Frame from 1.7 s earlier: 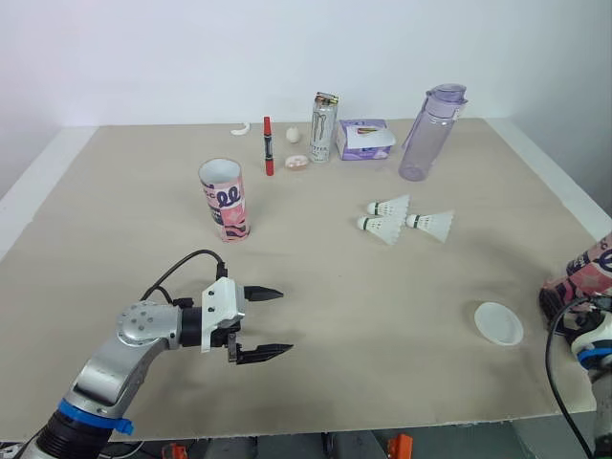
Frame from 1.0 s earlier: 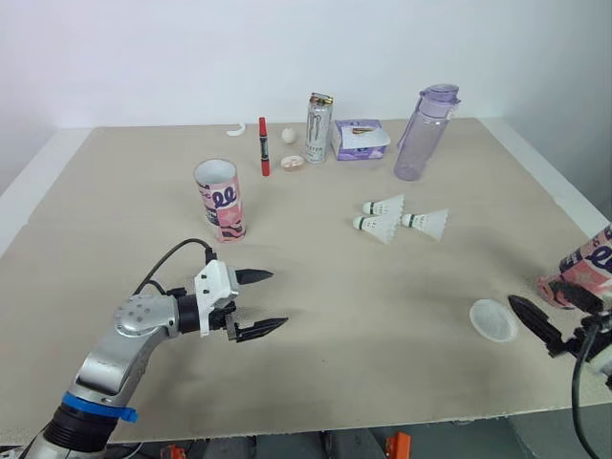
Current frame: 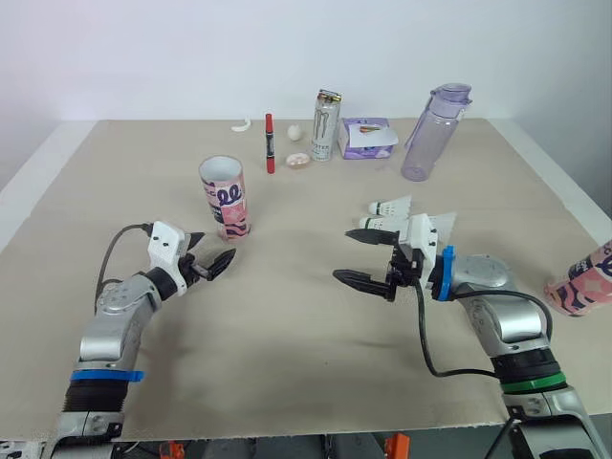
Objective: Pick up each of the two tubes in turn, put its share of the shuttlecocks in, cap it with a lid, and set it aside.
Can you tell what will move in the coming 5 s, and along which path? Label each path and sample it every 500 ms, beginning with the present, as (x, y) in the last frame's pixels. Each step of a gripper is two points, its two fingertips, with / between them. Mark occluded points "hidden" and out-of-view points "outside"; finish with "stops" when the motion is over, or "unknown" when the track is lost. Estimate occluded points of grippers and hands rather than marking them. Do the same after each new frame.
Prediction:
pink patterned tube: (226, 199) (226, 197) (226, 195) (228, 197) (232, 205) (237, 213) (254, 238) (281, 272) (291, 280) stops
left gripper: (205, 233)/(236, 249) (210, 223)/(243, 237) (215, 213)/(249, 226) (220, 211)/(254, 223) (223, 219)/(256, 233) (227, 227)/(258, 243) (241, 248)/(263, 269) (263, 277)/(271, 307) (270, 286)/(276, 317) stops
right gripper: (333, 273)/(344, 233) (336, 271)/(350, 231) (339, 268)/(355, 230) (340, 268)/(358, 230) (339, 275)/(355, 234) (337, 281)/(352, 238) (334, 295)/(346, 247) (331, 310)/(339, 259) (349, 286)/(365, 246) (370, 245)/(398, 225) (359, 242)/(390, 228)

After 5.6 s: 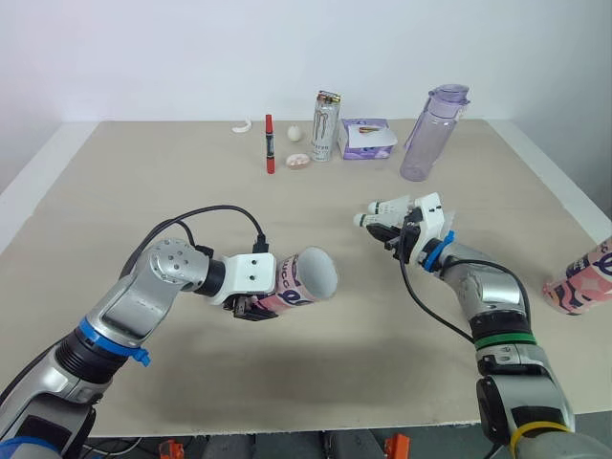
white shuttlecock: (378, 223) (375, 213) (331, 252) hidden hidden hidden hidden hidden hidden hidden hidden
white shuttlecock: (433, 226) (427, 224) (431, 225) (434, 227) (430, 225) (428, 225) (430, 221) (392, 232) (343, 247) hidden hidden
right gripper: (366, 227)/(377, 223) (366, 232)/(375, 224) (329, 273)/(341, 260) (367, 230)/(389, 192) (415, 227)/(448, 208) (414, 227)/(443, 219) (419, 226)/(431, 222) (388, 243)/(398, 236) (348, 265)/(360, 252) (365, 235)/(385, 219) (389, 203)/(416, 186)

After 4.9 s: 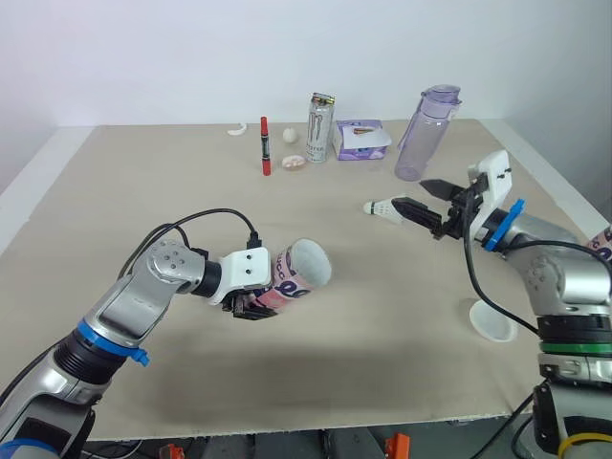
white shuttlecock: (386, 208) (384, 208) (382, 208) (381, 208) (371, 184) (345, 216) (319, 251) (303, 263) hidden hidden hidden
right gripper: (391, 201)/(419, 183) (378, 210)/(403, 200) (374, 211)/(391, 205) (372, 209)/(381, 206) (363, 196)/(371, 194) (344, 236)/(354, 226) (330, 276)/(331, 250) (323, 286)/(310, 248) (313, 279)/(304, 255) (302, 272)/(299, 261) (326, 269)/(325, 264)

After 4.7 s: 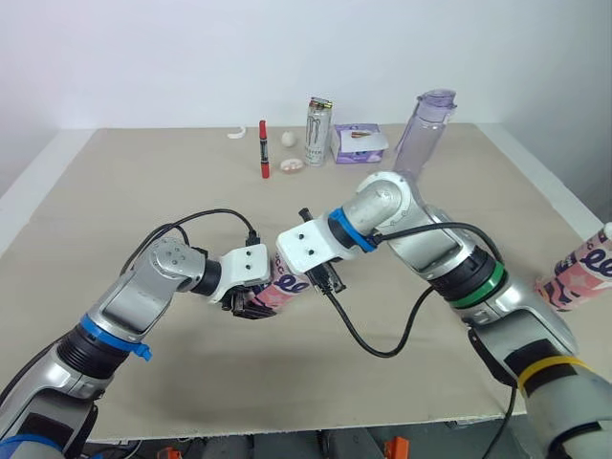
pink patterned tube: (290, 275) (301, 274) (312, 273) (325, 291) (334, 309) (334, 310) (332, 309) (331, 306) (333, 296) (334, 289) (336, 289)
white shuttlecock: hidden hidden (324, 255) (330, 271) (338, 294) (338, 296) (337, 295) (336, 291) (336, 286) hidden hidden
white round lid: hidden hidden (513, 337) (518, 342) (517, 341) (517, 340) (501, 337) (454, 305) (377, 264) (345, 268) (346, 268)
left gripper: (270, 284)/(277, 314) (286, 284)/(295, 314) (303, 283)/(313, 314) (325, 299)/(337, 333) (333, 314)/(343, 348) (333, 315)/(342, 350) (330, 314)/(341, 349) (329, 311)/(340, 345) (331, 301)/(341, 335) (332, 295)/(343, 328) (332, 295)/(343, 328)
right gripper: (298, 270)/(296, 264) (345, 269)/(343, 264) (391, 269)/(390, 263) (437, 288)/(437, 282) (510, 329)/(510, 288) (513, 337)/(510, 296) (494, 324)/(494, 304) (446, 286)/(446, 280) (366, 244)/(364, 237) (329, 249)/(326, 242) (327, 251)/(324, 244)

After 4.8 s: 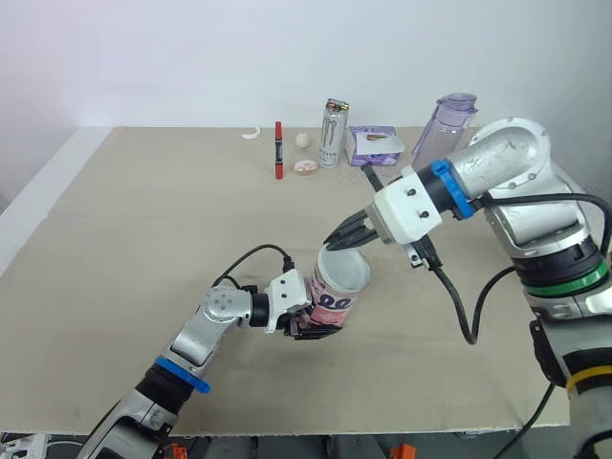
pink patterned tube: (336, 289) (337, 289) (338, 289) (338, 290) (337, 289) (335, 288) (335, 287) (333, 286) (326, 282) (318, 279) (312, 278)
white round lid: (345, 268) (347, 269) (348, 270) (349, 272) (346, 269) (344, 267) (343, 266) (340, 265) (333, 262) (323, 259) (316, 257)
left gripper: (332, 295)/(343, 328) (332, 295)/(343, 328) (332, 295)/(343, 328) (332, 295)/(343, 328) (331, 293)/(343, 327) (330, 292)/(342, 326) (330, 292)/(341, 325) (328, 290)/(339, 323) (321, 287)/(335, 321) (309, 282)/(321, 321) (294, 278)/(302, 323)
right gripper: (326, 250)/(323, 243) (328, 252)/(325, 245) (330, 254)/(327, 248) (331, 257)/(328, 251) (332, 257)/(321, 238) (335, 258)/(325, 239) (335, 264)/(333, 258) (329, 270)/(327, 265) (350, 259)/(348, 253) (375, 278)/(377, 256) (347, 323)/(352, 280)

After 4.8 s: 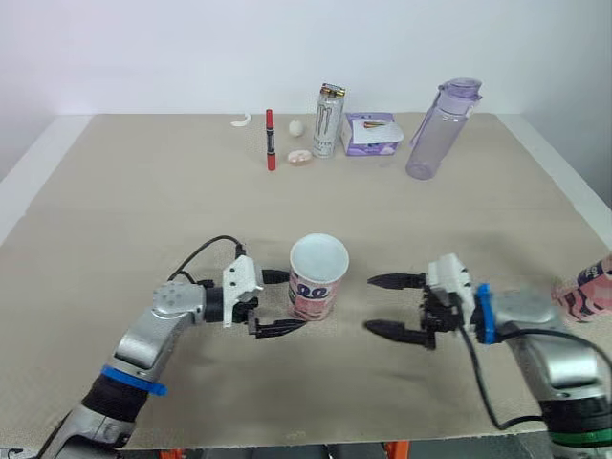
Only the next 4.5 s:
pink patterned tube: (316, 278) (308, 278) (300, 277) (293, 270) (293, 267) (460, 237) (483, 243) (505, 249) (505, 248) (500, 246)
white round lid: (319, 257) (311, 257) (302, 256) (295, 249) (295, 249) (476, 210) (506, 216) (535, 222) (535, 221) (529, 220)
left gripper: (300, 277)/(308, 321) (284, 280)/(294, 326) (267, 282)/(280, 330) (265, 284)/(279, 332) (265, 283)/(278, 331) (283, 272)/(298, 321) (284, 274)/(299, 323) (286, 276)/(300, 325) (268, 276)/(284, 321) (251, 275)/(267, 317)
right gripper: (363, 324)/(367, 281) (323, 321)/(330, 278) (283, 318)/(293, 275) (272, 309)/(285, 269) (273, 301)/(286, 266) (418, 259)/(452, 244) (435, 264)/(470, 251) (453, 270)/(488, 258) (423, 291)/(450, 268) (389, 312)/(409, 277)

